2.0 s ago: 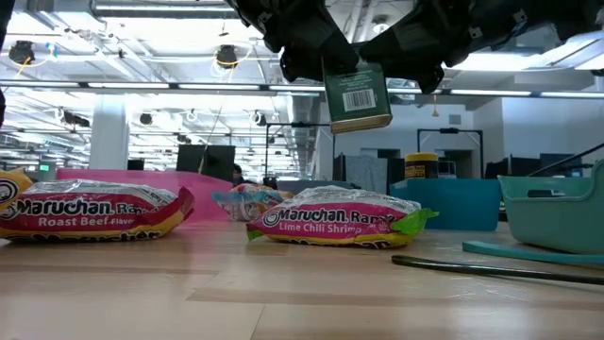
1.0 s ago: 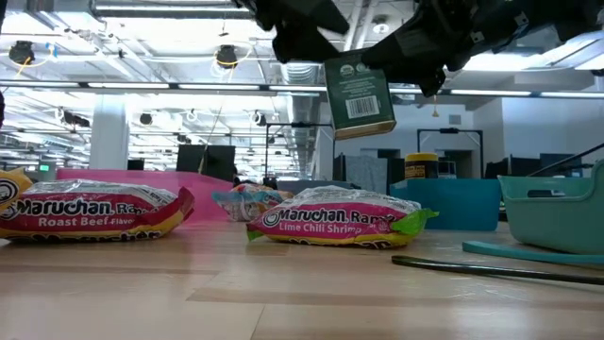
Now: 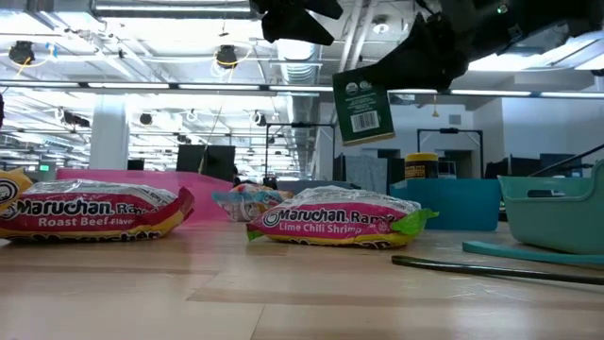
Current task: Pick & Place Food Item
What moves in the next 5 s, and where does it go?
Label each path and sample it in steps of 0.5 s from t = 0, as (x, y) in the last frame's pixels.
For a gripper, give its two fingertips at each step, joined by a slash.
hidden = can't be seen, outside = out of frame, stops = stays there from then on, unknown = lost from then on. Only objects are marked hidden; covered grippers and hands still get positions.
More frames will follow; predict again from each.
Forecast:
green tea box: (363, 106) (411, 89) (445, 100) (450, 123) (449, 127) (451, 128) (456, 136) (459, 153) (459, 174) (462, 182) (468, 191)
robot's left gripper: (333, 41)/(341, 17) (333, 41)/(341, 17) (333, 41)/(341, 16) (334, 40)/(342, 15) (334, 41)/(342, 16) (333, 47)/(342, 24) (334, 47)/(342, 24) (335, 45)/(344, 23) (335, 45)/(344, 22) (336, 58)/(345, 37) (333, 71)/(343, 52)
robot's right gripper: (367, 79)/(369, 85) (415, 62)/(420, 66) (448, 77)/(457, 82) (449, 104)/(460, 108) (450, 105)/(461, 109) (452, 106)/(463, 110) (454, 116)/(466, 120) (456, 136)/(468, 140) (454, 152)/(467, 155) (462, 159)/(476, 162) (460, 164)/(477, 166)

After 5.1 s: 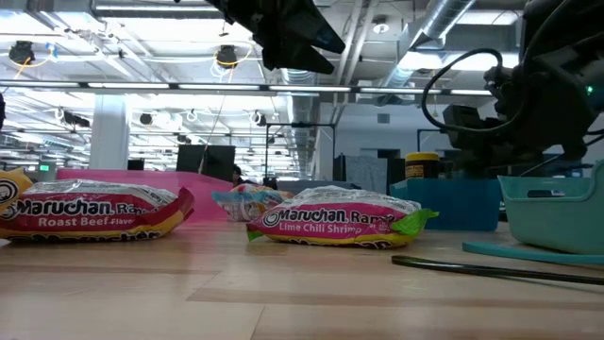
robot's left gripper: (333, 71)/(343, 52) (333, 71)/(343, 53) (332, 72)/(342, 54) (327, 79)/(336, 62) (320, 84)/(325, 63) (275, 117)/(276, 104) (253, 135)/(256, 147) (253, 162)/(257, 174) (267, 167)/(268, 179) (262, 182)/(264, 201) (265, 194)/(265, 211)
robot's right gripper: (459, 164)/(478, 166) (456, 164)/(480, 167) (453, 149)/(476, 150) (451, 118)/(472, 116) (435, 83)/(453, 82) (429, 69)/(442, 67) (428, 70)/(437, 69) (425, 70)/(433, 69) stops

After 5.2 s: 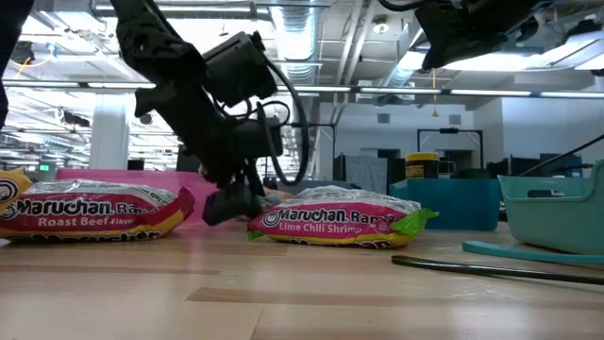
light blue snack packet: (259, 204) (261, 204) (262, 204) (264, 203) (272, 196) (285, 161) (280, 100) (240, 88) (207, 121) (189, 150) (186, 170)
robot's left gripper: (263, 199)/(263, 218) (264, 197)/(264, 210) (265, 200)/(265, 206) (266, 203)/(266, 203) (277, 192)/(277, 192) (285, 116)/(285, 117) (267, 51)/(267, 51) (232, 46)/(232, 46) (204, 84)/(204, 84) (194, 109)/(194, 109) (182, 140)/(182, 140)

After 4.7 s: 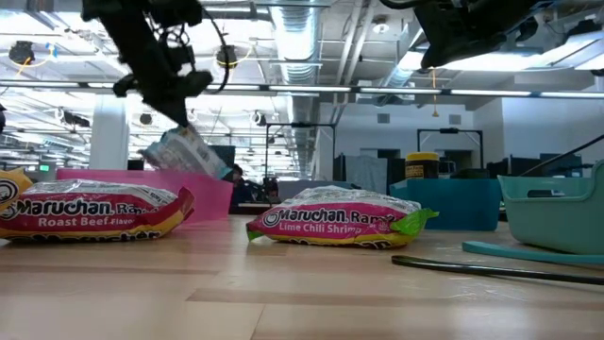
light blue snack packet: (186, 161) (186, 176) (187, 178) (189, 178) (192, 178) (193, 175) (196, 178) stops
robot's left gripper: (187, 125)/(187, 125) (179, 145)/(179, 145) (175, 148)/(175, 148) (172, 151)/(179, 151) (166, 150)/(185, 151) (168, 149)/(189, 147) (171, 138)/(189, 134) (191, 130)/(204, 127) (219, 105)/(224, 99) (215, 80)/(213, 71) (181, 58)/(171, 40)

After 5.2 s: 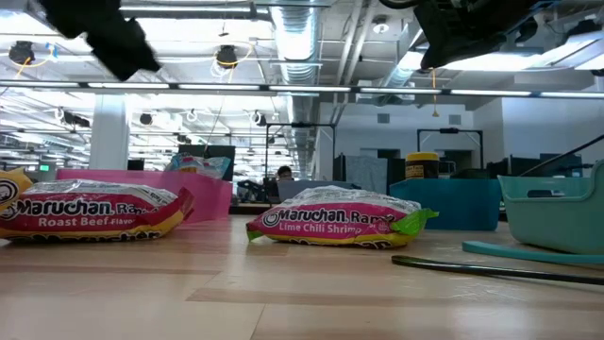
red roast beef ramen packet: (90, 211) (90, 211) (90, 211) (90, 211) (90, 211) (92, 212) (92, 212) (90, 212) (99, 208) (121, 191) (139, 168)
robot's left gripper: (159, 67)/(145, 48) (84, 140)/(73, 121) (29, 208)/(24, 195) (35, 209)/(31, 197) (31, 211)/(26, 200) (38, 222)/(29, 212) (35, 220)/(30, 215) (33, 217)/(33, 217) (57, 201)/(57, 201) (104, 150)/(104, 150) (144, 77)/(144, 77)

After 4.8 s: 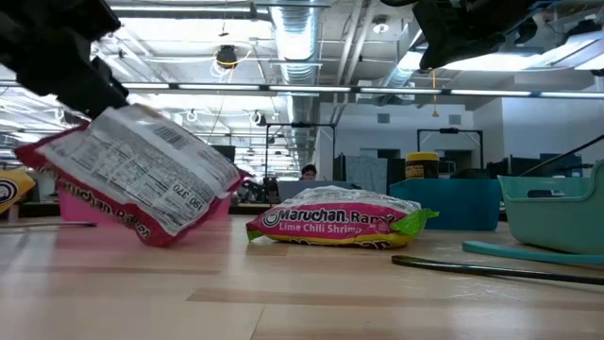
red roast beef ramen packet: (137, 172) (142, 161) (174, 153) (183, 105) (192, 80) (176, 107) (161, 172) (158, 185) stops
robot's left gripper: (129, 106)/(129, 106) (157, 69)/(157, 69) (177, 63)/(177, 63) (194, 16)/(194, 16) (198, 1)/(198, 1) (195, 24)/(195, 24) (189, 43)/(189, 43) (191, 45)/(191, 45) (196, 32)/(196, 32) (154, 40)/(154, 40) (118, 29)/(118, 29)

